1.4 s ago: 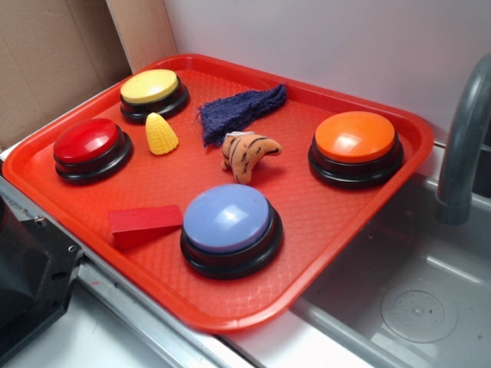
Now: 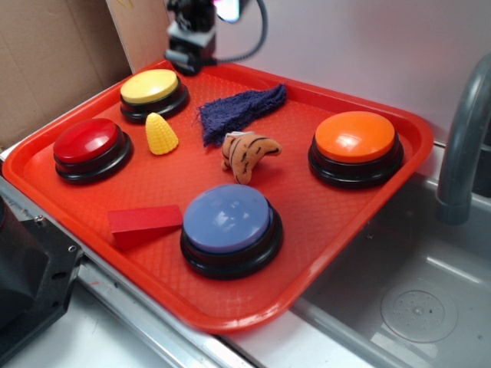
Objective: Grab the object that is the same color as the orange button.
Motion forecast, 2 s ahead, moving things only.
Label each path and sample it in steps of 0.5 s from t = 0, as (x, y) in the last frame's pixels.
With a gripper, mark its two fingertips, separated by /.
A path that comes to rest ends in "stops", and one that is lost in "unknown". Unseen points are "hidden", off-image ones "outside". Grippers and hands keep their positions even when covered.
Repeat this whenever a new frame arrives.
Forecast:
orange striped plush tiger: (248, 155) (248, 155) (248, 155) (238, 152) (212, 128)
robot's right gripper: (233, 26)/(203, 68) (248, 97)/(197, 124) (262, 131)/(218, 155) (252, 164)/(216, 182) (223, 154)/(198, 172)

